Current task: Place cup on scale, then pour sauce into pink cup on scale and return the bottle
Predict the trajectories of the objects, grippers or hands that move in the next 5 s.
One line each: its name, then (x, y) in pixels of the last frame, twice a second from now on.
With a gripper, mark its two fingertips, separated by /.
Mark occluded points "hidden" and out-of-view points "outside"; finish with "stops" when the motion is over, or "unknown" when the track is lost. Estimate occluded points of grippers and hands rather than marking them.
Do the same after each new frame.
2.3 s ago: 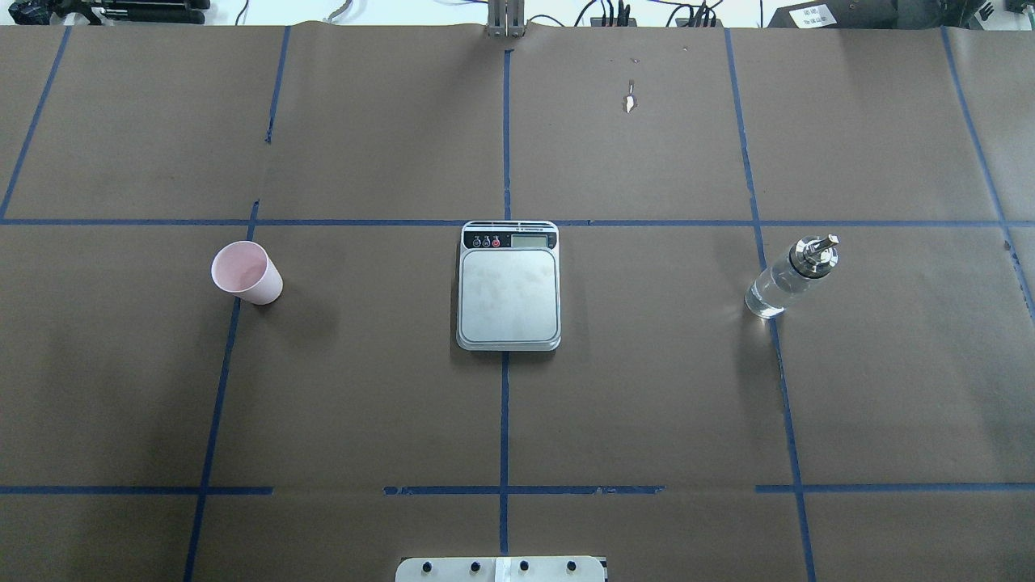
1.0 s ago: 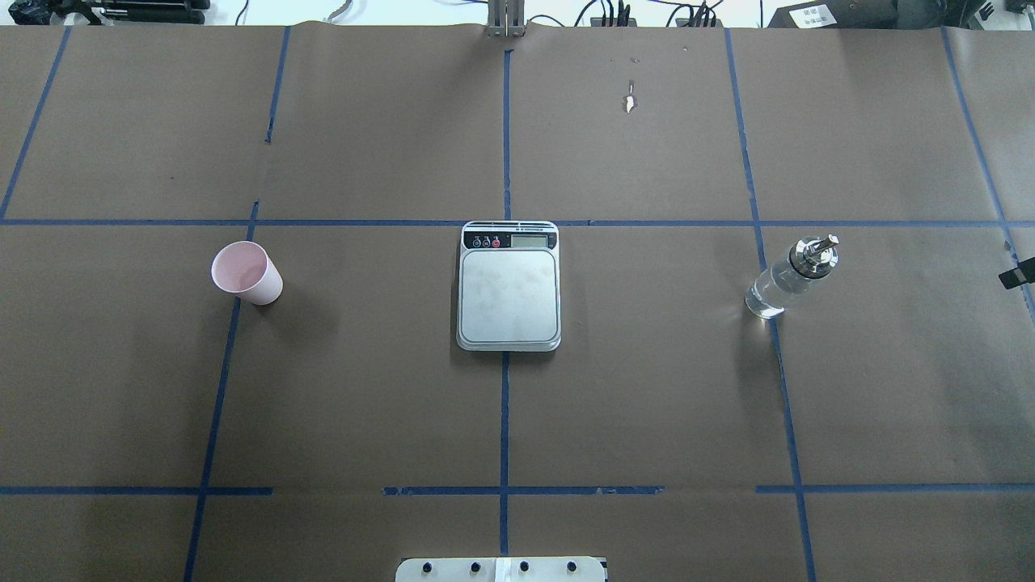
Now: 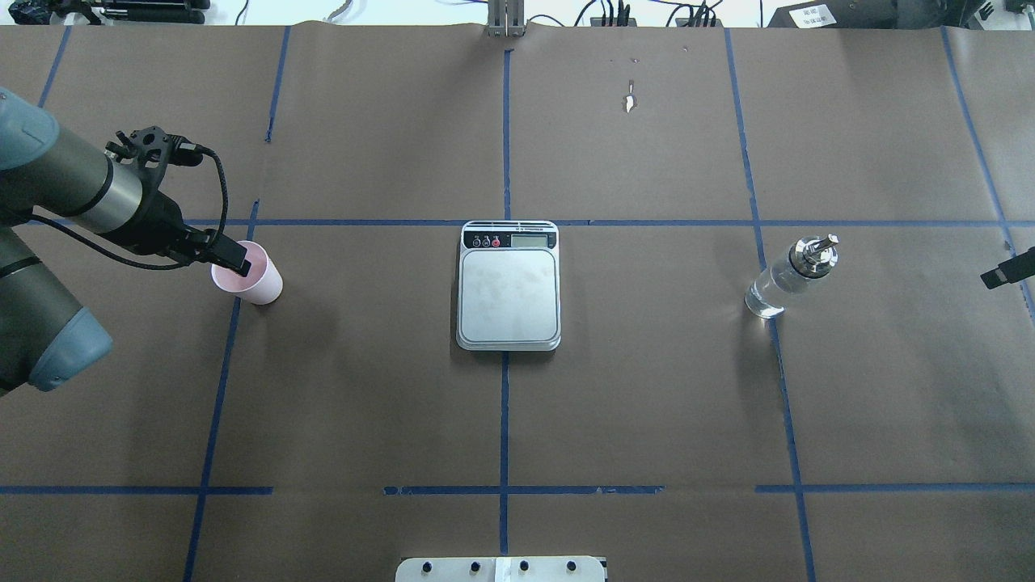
pink cup: (247, 272) (247, 272) (248, 271) (257, 263) (266, 255) (348, 231) (472, 231) (497, 259) (507, 271) stops
robot's left gripper: (193, 258)/(245, 268) (182, 255)/(237, 264) (191, 257)/(240, 264) (219, 267)/(224, 268) (235, 254)/(238, 254) (318, 230)/(320, 230) (440, 229)/(443, 229) (472, 253)/(474, 253) (481, 268)/(484, 267) (483, 268)/(488, 268) (480, 273)/(491, 272)

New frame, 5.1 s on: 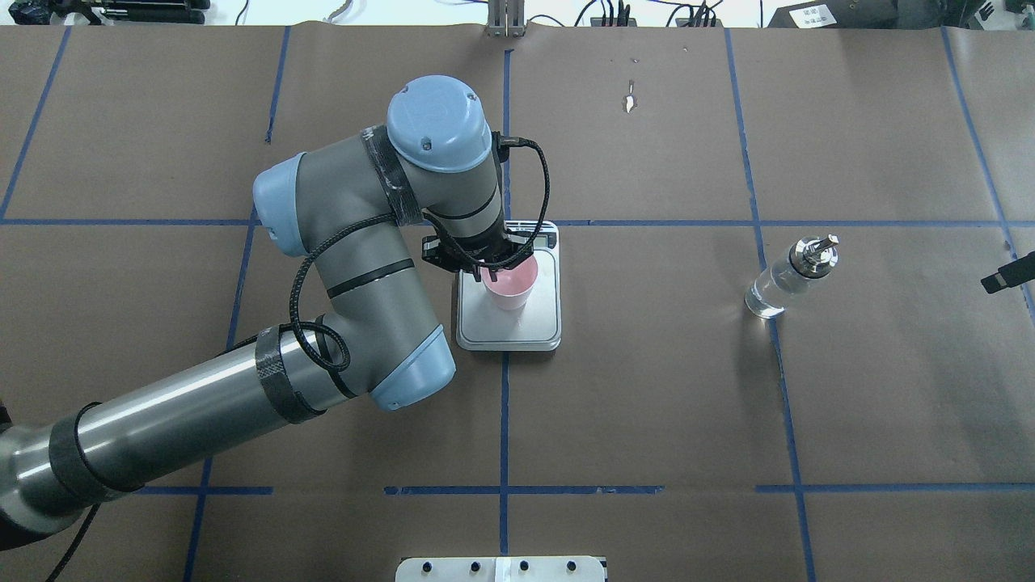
robot's left gripper: (481, 273)/(492, 272) (451, 263)/(483, 261) (358, 245)/(396, 241) (328, 223)/(367, 218) (326, 220)/(364, 215) (321, 212)/(361, 207) (318, 209)/(359, 203) (316, 208)/(357, 203) (316, 208)/(357, 202) (313, 203)/(354, 197) (309, 198)/(351, 192)
robot's right gripper: (988, 287)/(1033, 270) (983, 282)/(1029, 268) (932, 262)/(980, 254) (861, 288)/(906, 280) (815, 314)/(862, 297) (812, 334)/(866, 320) (798, 327)/(857, 315) (773, 318)/(835, 306) (765, 299)/(829, 290) (748, 291)/(810, 285) (755, 285)/(817, 280)

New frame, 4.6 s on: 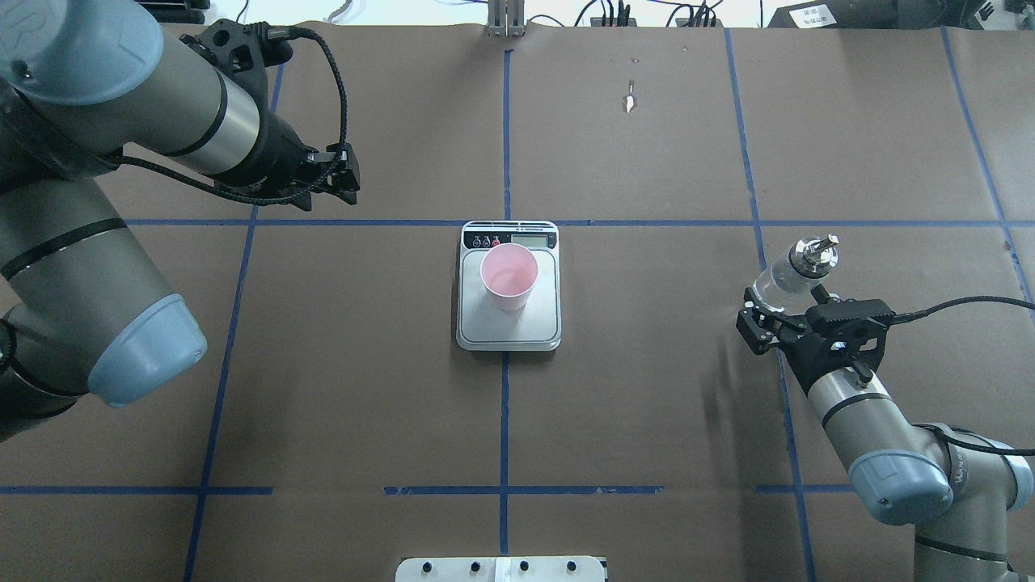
clear bottle with metal spout: (789, 280) (789, 280) (789, 280) (789, 280) (789, 274) (787, 263) (777, 239) (709, 205) (674, 209) (658, 231) (647, 253)
robot's left gripper: (311, 201)/(352, 195) (309, 198)/(350, 191) (307, 196)/(349, 190) (303, 197)/(345, 190) (302, 197)/(344, 190) (304, 195)/(345, 189) (291, 189)/(337, 183) (206, 164)/(256, 167) (162, 162)/(214, 172) (150, 157)/(203, 169) (143, 158)/(196, 170)
robot's right gripper: (750, 290)/(811, 284) (756, 284)/(819, 279) (758, 282)/(821, 277) (747, 275)/(809, 271) (751, 273)/(809, 270) (755, 269)/(798, 266) (735, 236)/(781, 233) (674, 205)/(724, 200) (664, 219)/(714, 209) (657, 243)/(703, 228) (656, 263)/(697, 244)

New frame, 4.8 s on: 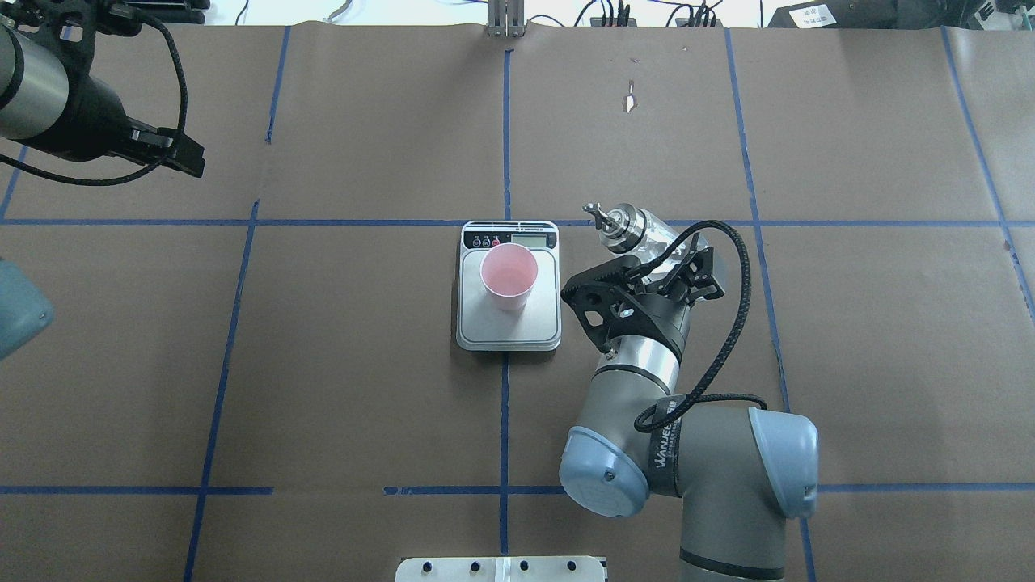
clear bottle with metal spout: (652, 244) (640, 265) (633, 265) (626, 263) (616, 260) (626, 261) (631, 260) (636, 257) (642, 257) (649, 256) (651, 254)
robot's left gripper: (146, 156)/(199, 168) (138, 154)/(189, 168) (118, 137)/(170, 156) stops
robot's right gripper: (656, 256)/(699, 239) (648, 269)/(684, 248) (648, 269)/(678, 245) (638, 265)/(663, 240) (634, 264)/(655, 238) (648, 264)/(666, 237) (654, 262)/(670, 234) (658, 258)/(671, 229) (668, 258)/(679, 229) (676, 258)/(685, 228) (683, 254)/(689, 223)

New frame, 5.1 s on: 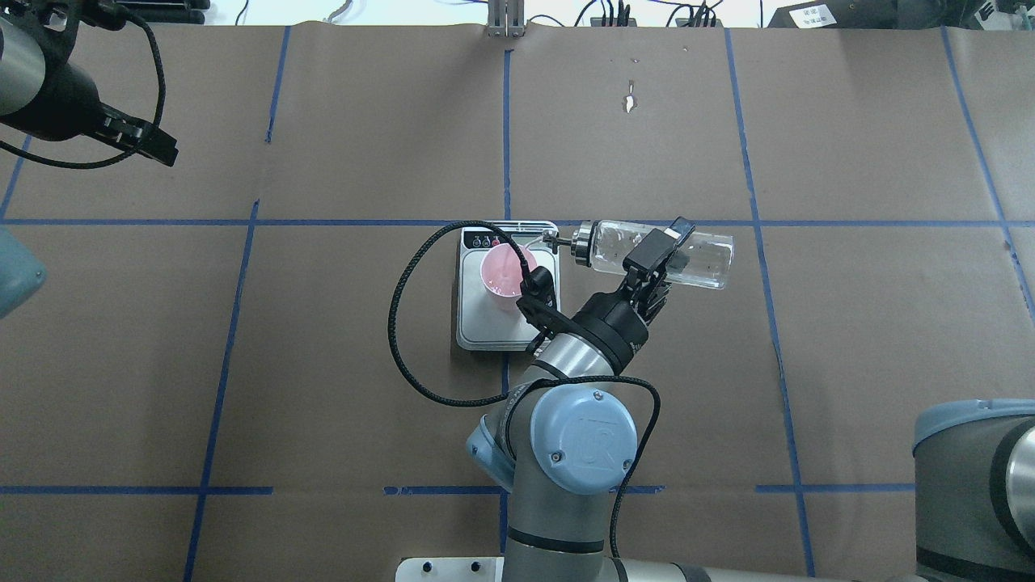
clear bottle with metal spout: (650, 254) (645, 254) (634, 258) (621, 260) (618, 260) (632, 246) (675, 246) (725, 254) (758, 264) (778, 274) (768, 279)
robot's left gripper: (116, 138)/(171, 157) (116, 138)/(170, 157) (116, 137)/(171, 156) (116, 136)/(171, 156) (116, 136)/(171, 156) (117, 133)/(172, 153) (116, 128)/(171, 148) (113, 125)/(170, 145) (107, 119)/(164, 139) (102, 113)/(160, 134) (99, 111)/(158, 131)
robot's right gripper: (682, 254)/(688, 223) (674, 255)/(684, 225) (656, 258)/(674, 233) (637, 262)/(661, 240) (624, 265)/(657, 246) (634, 254)/(677, 241) (660, 253)/(708, 246) (705, 249)/(754, 247) (747, 256)/(795, 258) (748, 272)/(794, 274) (736, 273)/(779, 275)

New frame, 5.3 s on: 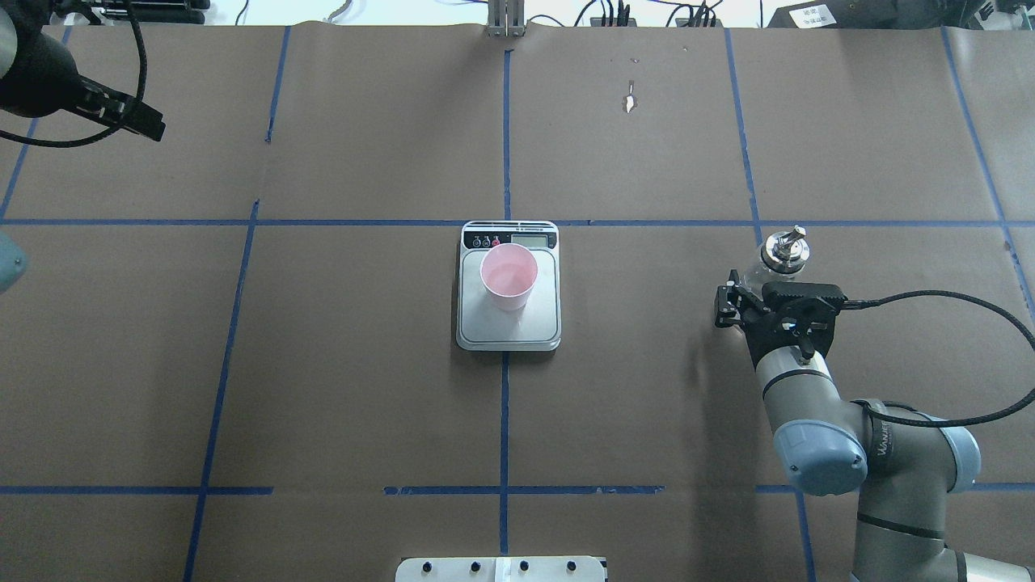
robot's left gripper: (99, 111)/(158, 131) (100, 110)/(158, 131) (100, 110)/(158, 130) (100, 110)/(159, 130) (100, 110)/(159, 130) (100, 110)/(158, 131) (100, 111)/(158, 131) (100, 112)/(158, 132) (100, 116)/(158, 136) (36, 93)/(93, 117) outside
robot's right gripper: (735, 273)/(779, 275) (733, 270)/(786, 273) (729, 266)/(792, 270) (725, 275)/(788, 278) (735, 288)/(799, 290) (738, 315)/(802, 316) (779, 339)/(844, 338) (821, 355)/(885, 350) (879, 307)/(944, 299) (934, 250)/(995, 241) (1011, 215)/outside

